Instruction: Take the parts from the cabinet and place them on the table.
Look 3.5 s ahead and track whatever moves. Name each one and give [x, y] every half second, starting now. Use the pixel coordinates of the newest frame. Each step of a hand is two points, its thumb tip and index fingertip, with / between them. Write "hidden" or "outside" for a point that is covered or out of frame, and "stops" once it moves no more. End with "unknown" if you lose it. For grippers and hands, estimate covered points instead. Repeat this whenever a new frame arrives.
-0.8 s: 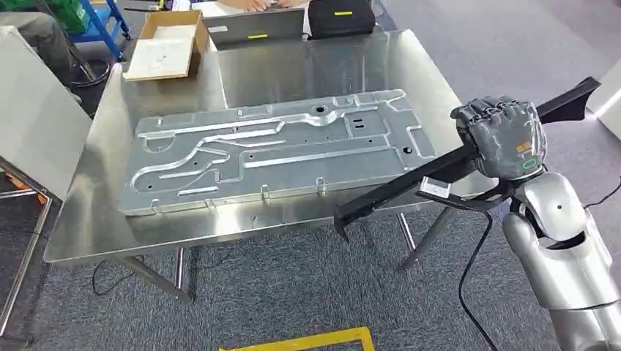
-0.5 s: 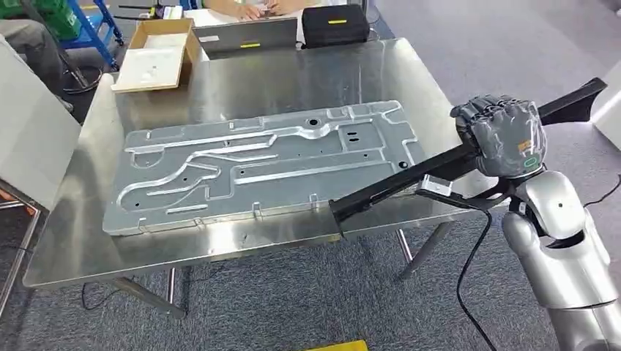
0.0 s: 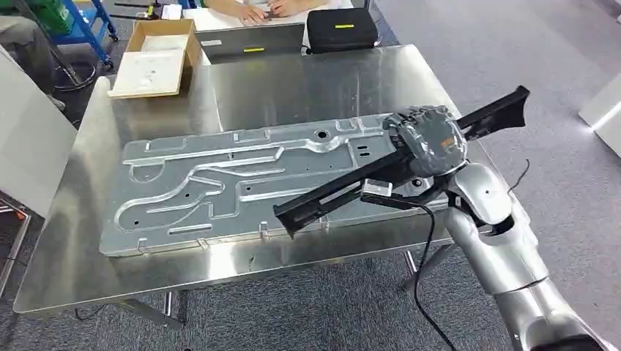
black plastic panel: [406, 163] [355, 167] [357, 173] [351, 176] [366, 166] [376, 179] [381, 195] [377, 194]
right robot hand: [400, 152]/[389, 129] [361, 145]/[350, 122] [356, 147]/[330, 90] [360, 154]/[332, 86] [389, 147]/[375, 79] [408, 146]/[399, 81] [422, 147]/[417, 87] [428, 147]/[433, 93]
human hand on the left: [266, 14]/[262, 22] [260, 17]/[256, 26] [273, 21]/[269, 30] [275, 23]/[272, 33] [286, 22]/[283, 33] [290, 23]/[287, 33] [289, 23]/[286, 34] [283, 22]/[280, 33]
human hand on the right: [271, 7]/[273, 15] [265, 10]/[267, 17] [277, 12]/[280, 21] [278, 13]/[282, 22] [289, 13]/[292, 22] [293, 13]/[295, 22] [292, 13]/[295, 22] [286, 12]/[289, 20]

